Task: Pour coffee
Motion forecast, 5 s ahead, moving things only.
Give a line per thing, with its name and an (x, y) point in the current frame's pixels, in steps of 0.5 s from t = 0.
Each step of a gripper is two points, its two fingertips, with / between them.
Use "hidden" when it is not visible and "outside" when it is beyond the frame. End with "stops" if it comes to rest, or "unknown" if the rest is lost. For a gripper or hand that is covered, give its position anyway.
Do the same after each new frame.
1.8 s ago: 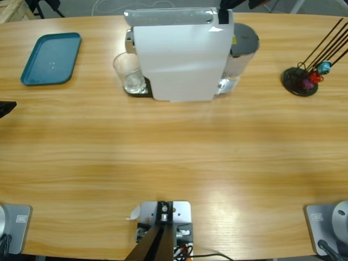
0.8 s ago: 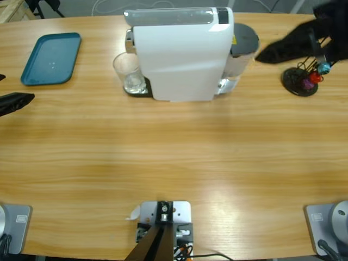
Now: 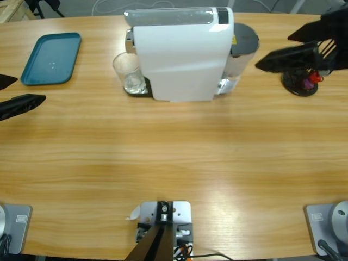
left gripper: (46, 97)/(18, 79) (48, 97)/(19, 80) (49, 98)/(20, 80) (51, 98)/(23, 79) (53, 99)/(25, 79) (58, 106)/(32, 82) (60, 109)/(35, 84) (62, 110)/(38, 86) (64, 112)/(41, 88) (66, 114)/(43, 89) (68, 115)/(44, 90)
right gripper: (255, 66)/(287, 38) (269, 97)/(299, 66) (276, 117)/(306, 84) stops

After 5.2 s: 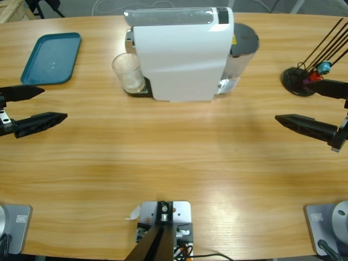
clear glass cup: (129, 73) (129, 73) (129, 73) (129, 73) (129, 73) (129, 73) (130, 73) (121, 68) (73, 58) (45, 56) (47, 60)
left gripper: (68, 115)/(45, 90) (78, 104)/(55, 81) (88, 93)/(66, 71) (103, 87)/(81, 67) (120, 85)/(101, 66) (138, 82)/(121, 65) (145, 79)/(129, 64) (137, 70)/(120, 57) (87, 54)/(69, 44) (59, 49)/(41, 40) (62, 54)/(43, 44)
right gripper: (275, 117)/(304, 85) (272, 118)/(302, 87) (270, 119)/(299, 88) (269, 119)/(298, 89) (269, 119)/(298, 89) (269, 120)/(298, 89) (269, 120)/(297, 89) (268, 119)/(297, 89) stops

